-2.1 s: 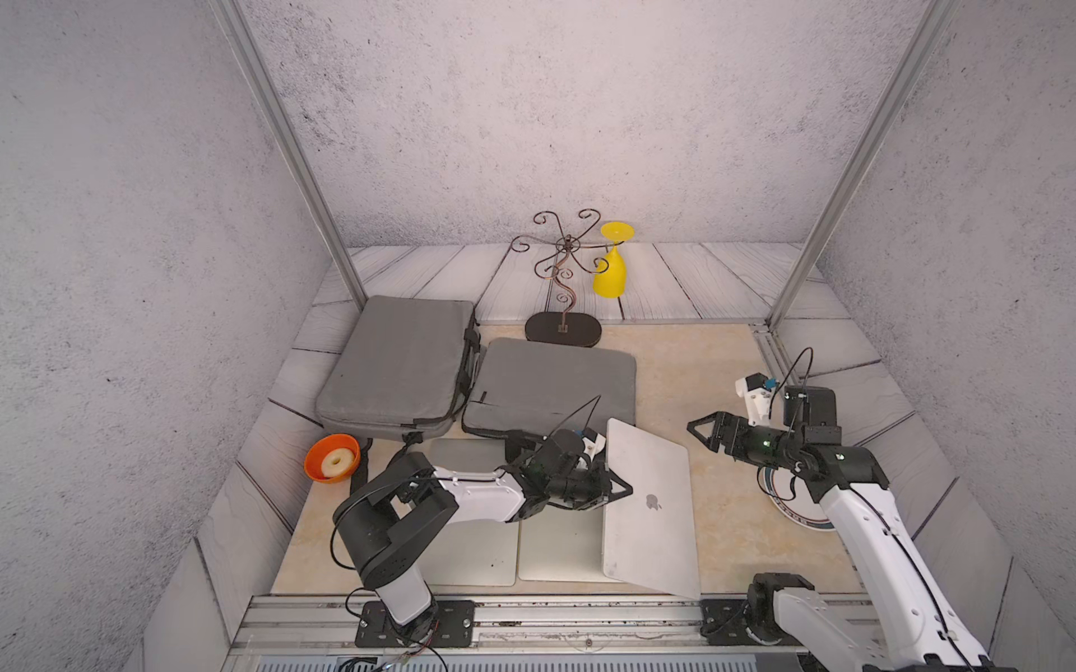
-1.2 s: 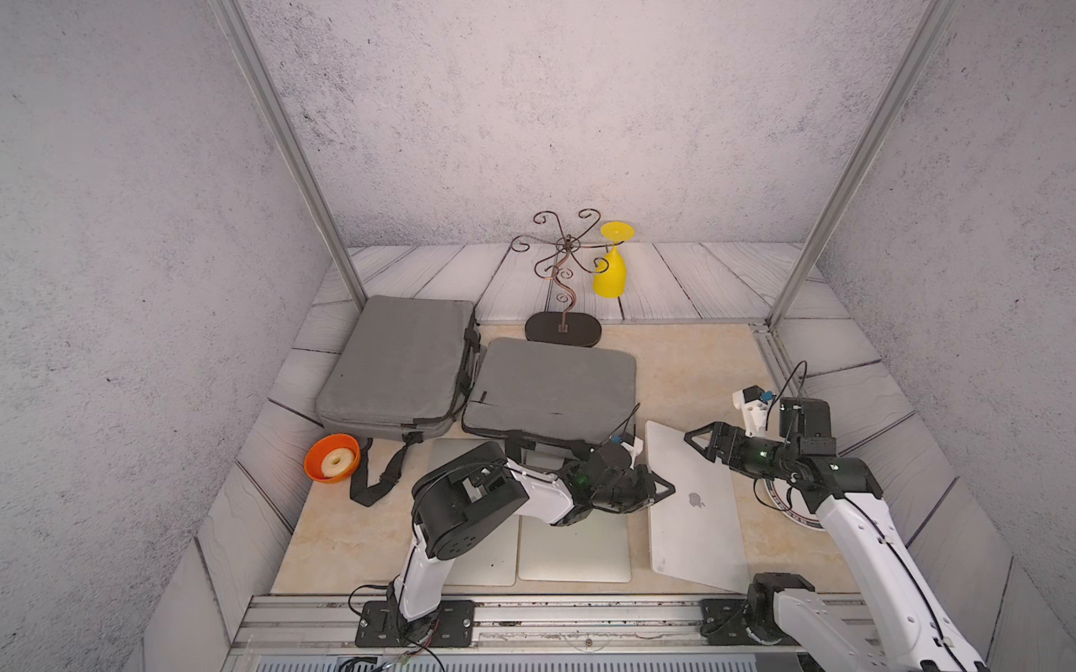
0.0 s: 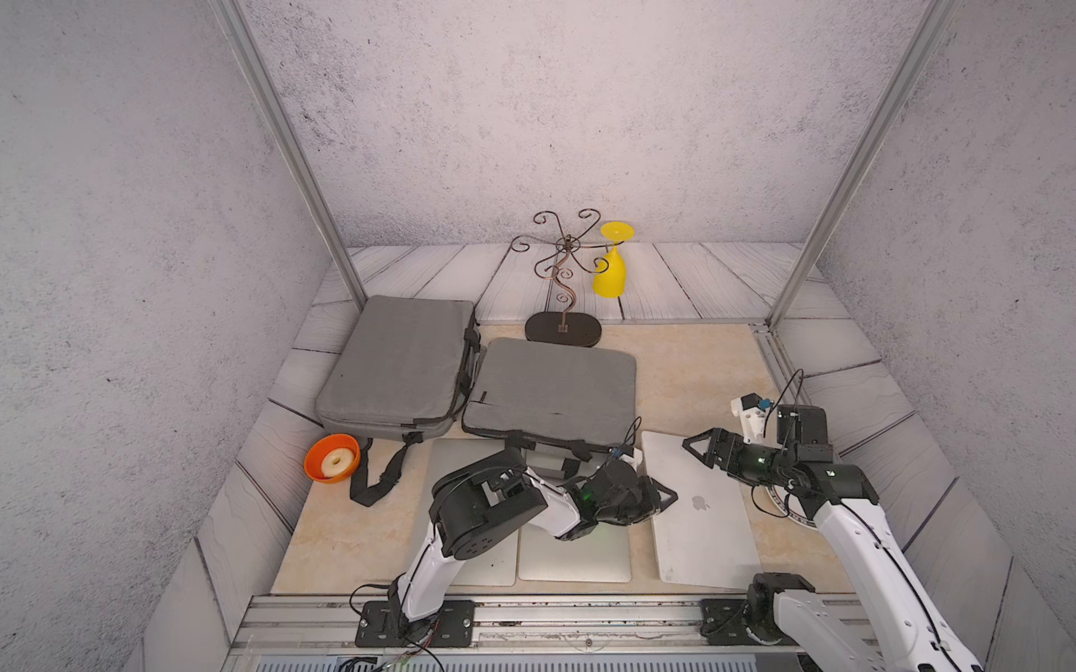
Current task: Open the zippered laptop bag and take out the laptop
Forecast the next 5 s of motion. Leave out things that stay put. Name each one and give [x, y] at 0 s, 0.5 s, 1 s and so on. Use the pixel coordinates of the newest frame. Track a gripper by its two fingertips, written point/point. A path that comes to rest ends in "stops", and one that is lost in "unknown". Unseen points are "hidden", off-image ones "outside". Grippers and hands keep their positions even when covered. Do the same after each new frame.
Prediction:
gray laptop bag: [551, 395] [551, 395] [551, 395] [551, 395] [551, 395] [551, 395] [551, 395] [554, 394] [558, 398] [560, 407] [552, 424]
robot's left gripper: [671, 499]/[677, 495] [658, 508]/[673, 501] [645, 510]/[665, 503] [643, 497]/[665, 492] [583, 449]/[606, 448] [484, 421]/[508, 417] [463, 426]/[486, 420] [469, 425]/[486, 420] [483, 414]/[484, 413] [528, 453]/[529, 453] [553, 487]/[561, 484]
robot's right gripper: [685, 443]/[710, 456] [685, 443]/[710, 456] [684, 443]/[708, 456] [682, 442]/[707, 456] [675, 435]/[697, 453] [641, 425]/[663, 442] [617, 420]/[638, 435] [613, 422]/[627, 431] [618, 409]/[623, 412] [617, 393]/[623, 394] [611, 387]/[619, 388]

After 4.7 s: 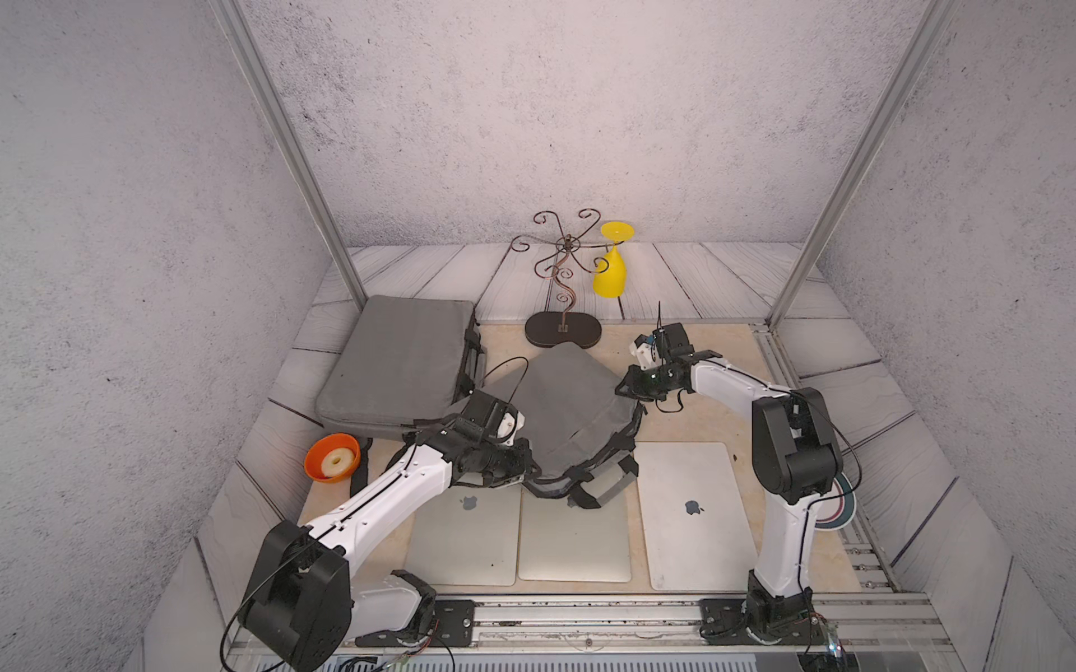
gray laptop bag: [557, 418] [550, 428] [551, 430] [551, 430] [551, 430] [553, 431] [558, 433] [502, 399] [443, 371] [421, 363] [407, 358]
robot's left gripper: [539, 474]/[540, 473] [555, 495]/[571, 489] [526, 457]/[549, 457] [497, 392]/[519, 396] [493, 389]/[513, 392] [505, 393]/[518, 395] [511, 394]/[511, 394] [451, 365]/[452, 365] [396, 346]/[397, 346] [364, 347]/[365, 347] [341, 342]/[342, 342]
robot's right gripper: [614, 391]/[619, 393] [609, 384]/[621, 385] [614, 378]/[639, 379] [626, 373]/[654, 374] [634, 398]/[666, 399] [641, 415]/[675, 416] [642, 422]/[674, 424] [639, 420]/[670, 423] [637, 420]/[667, 423] stops

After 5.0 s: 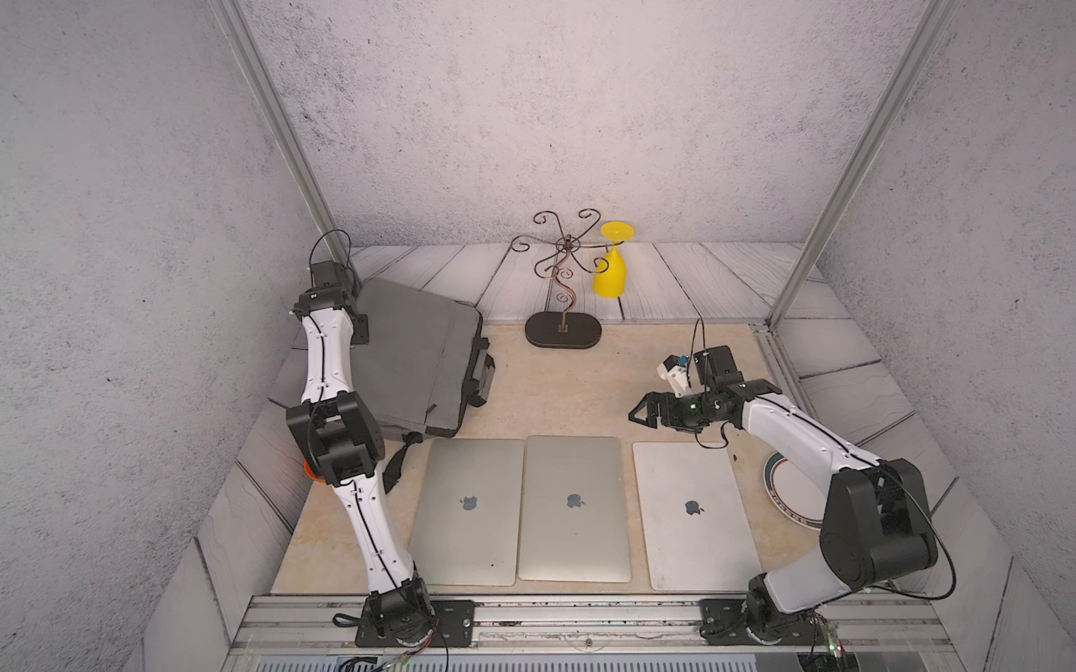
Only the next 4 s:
robot's left gripper: [341, 342]/[342, 342] [339, 342]/[340, 342] [342, 333]/[366, 336] [379, 365]/[423, 361] [408, 417]/[450, 410] [408, 409]/[449, 404] [420, 407]/[461, 405] stops
robot's right gripper: [631, 417]/[660, 422] [630, 417]/[660, 422] [630, 416]/[660, 421] [653, 400]/[686, 403] [700, 397]/[740, 400] [707, 394]/[747, 397] [708, 393]/[748, 397] [702, 402]/[740, 404] [700, 404]/[738, 405]

